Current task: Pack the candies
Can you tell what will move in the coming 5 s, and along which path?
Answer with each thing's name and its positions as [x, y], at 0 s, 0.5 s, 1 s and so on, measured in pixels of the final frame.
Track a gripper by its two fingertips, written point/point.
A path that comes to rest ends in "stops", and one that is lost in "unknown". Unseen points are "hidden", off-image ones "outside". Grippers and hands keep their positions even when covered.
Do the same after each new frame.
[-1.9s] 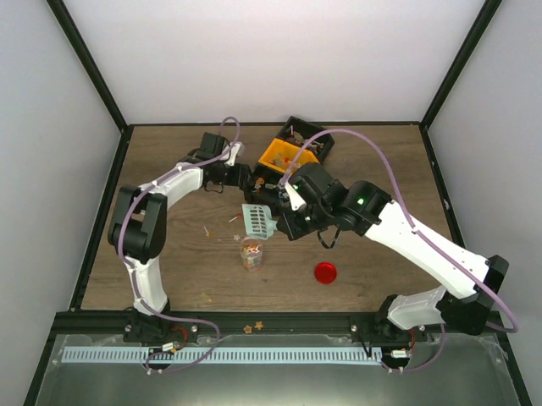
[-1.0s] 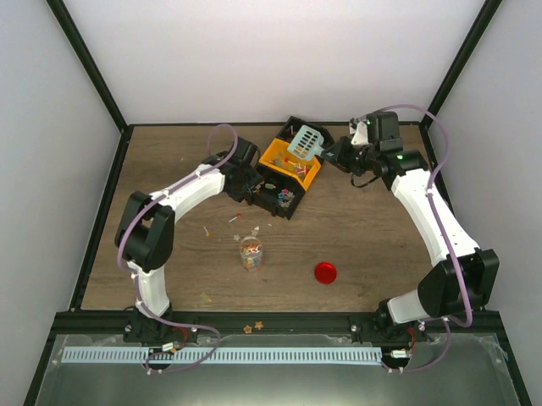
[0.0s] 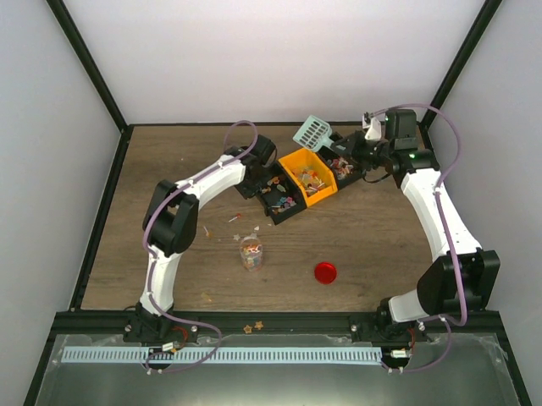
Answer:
light blue slotted scoop: [318, 136] [325, 162] [324, 181] [313, 186] [311, 187] [309, 189] [305, 186] [302, 184] [301, 185] [299, 178] [298, 177]
black and orange candy bins: [308, 177] [305, 175] [303, 174] [304, 176] [306, 178] [306, 178] [302, 177] [296, 174] stops
robot's left gripper: [254, 189]/[256, 187] [245, 184]/[248, 182] [245, 179]/[248, 178] [246, 181]/[248, 179] [244, 180]/[249, 177] [246, 180]/[249, 178] [245, 180]/[248, 178] [240, 177]/[243, 175] stops
robot's right gripper: [333, 146]/[334, 147] [336, 172]/[338, 175] [329, 184]/[330, 187] [322, 181]/[323, 183] [315, 181]/[317, 184] [313, 186]/[314, 188] [308, 183]/[309, 186] [304, 182]/[304, 184] [309, 187]/[310, 190] [300, 178]/[301, 181] [301, 185]/[303, 187]

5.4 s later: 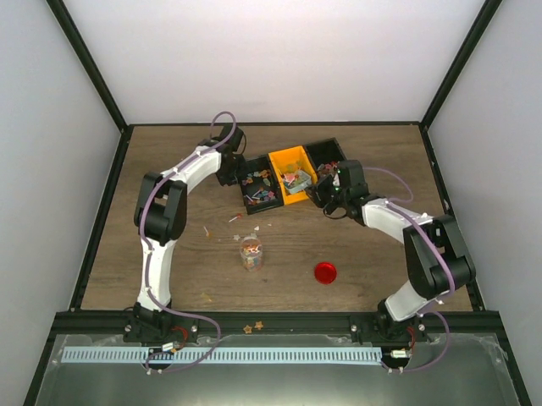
light blue slotted scoop: [301, 184] [303, 184] [306, 184] [308, 184] [302, 187] [286, 202] [274, 221] [274, 229] [279, 230] stops
robot's right gripper: [305, 189]/[306, 192] [310, 191]/[311, 193] [316, 200]/[317, 202] [324, 199]/[324, 201] [318, 202]/[319, 203] [303, 218]/[304, 219] [299, 232]/[300, 232] [298, 236]/[300, 237] [303, 237]/[305, 237] [301, 240]/[303, 241] [302, 236]/[304, 236]

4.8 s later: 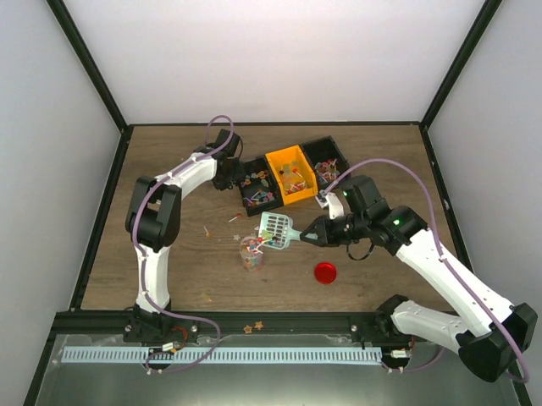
light blue slotted scoop: [280, 232] [281, 231] [276, 233] [279, 223] [291, 208] [280, 225] [280, 233] stops
robot's left gripper: [228, 182]/[238, 177] [228, 182]/[239, 177] [226, 183]/[237, 177] [224, 182]/[236, 176] [222, 181]/[234, 175] [224, 187]/[236, 182] [220, 191]/[234, 183] [235, 194]/[237, 193] [239, 180]/[241, 179] [232, 168]/[240, 167] [221, 157]/[235, 155]
robot's right gripper: [301, 237]/[303, 237] [301, 236]/[304, 236] [296, 236]/[299, 236] [291, 232]/[294, 232] [311, 215]/[313, 216] [298, 230]/[299, 232] [295, 231]/[307, 237] [310, 213]/[326, 219] [313, 209]/[330, 216] [308, 203]/[324, 209] [306, 198]/[322, 204]

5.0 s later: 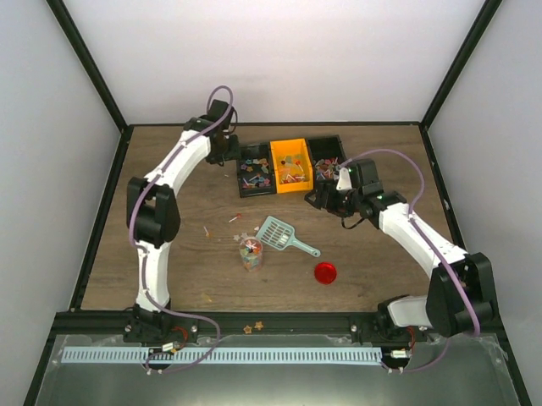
red jar lid: [325, 272] [325, 272] [325, 272] [325, 272] [325, 272] [323, 266] [319, 252] [302, 216] [288, 186] [289, 183] [289, 178]
robot's left gripper: [221, 157]/[235, 154] [214, 169]/[228, 166] [207, 187]/[221, 184] [208, 184]/[222, 179] [211, 181]/[225, 176] [211, 181]/[224, 176] [207, 180]/[223, 173] [222, 166]/[239, 157] [254, 159]/[260, 151] [279, 169]/[279, 165] [283, 172]/[284, 168]
robot's right gripper: [306, 197]/[322, 203] [313, 209]/[315, 210] [297, 227]/[320, 233] [329, 266]/[345, 270] [330, 266]/[343, 271] [333, 267]/[335, 268] [332, 254]/[332, 255] [310, 210]/[310, 210] [293, 190]/[293, 190] [293, 189]/[293, 190] [292, 185]/[292, 185]

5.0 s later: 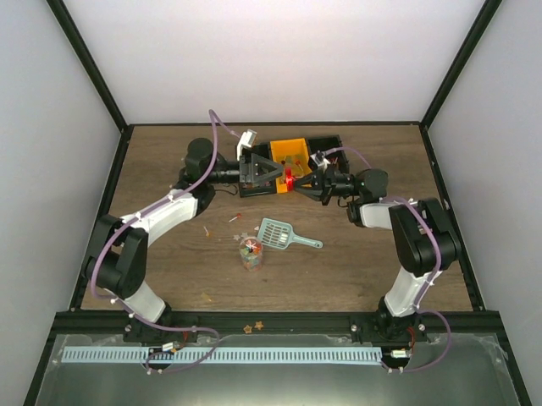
robot's right gripper: [292, 185]/[292, 185] [291, 183]/[291, 183] [291, 180]/[290, 180] [290, 177]/[290, 178] [290, 178]/[290, 178] [290, 178]/[290, 179] [290, 178]/[290, 178] [290, 178]/[290, 178] [291, 176]/[290, 180] [309, 173]/[306, 181] [316, 175]/[313, 184]

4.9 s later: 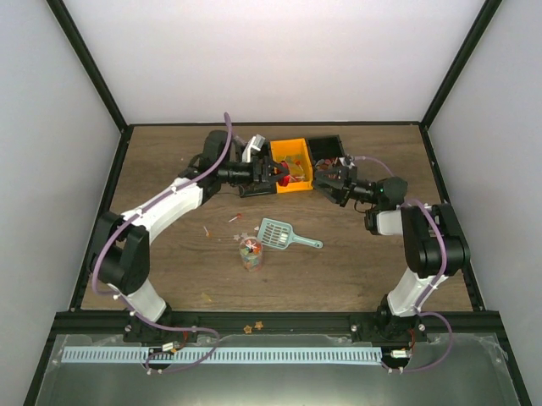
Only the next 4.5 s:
red jar lid: [284, 173] [263, 189] hidden hidden [248, 203] stops
robot's left gripper: [280, 177]/[289, 172] [251, 190]/[269, 186] [246, 209]/[268, 212] [235, 219]/[260, 224] [208, 190]/[233, 186] [194, 191]/[216, 182] stops
robot's right gripper: [316, 174]/[313, 182] [315, 177]/[312, 186] [315, 177]/[312, 186] [314, 178]/[312, 187] [289, 149]/[295, 154] [265, 203]/[278, 202] [256, 206]/[268, 204] [253, 208]/[262, 206] [261, 208]/[264, 207] [252, 204]/[262, 201]

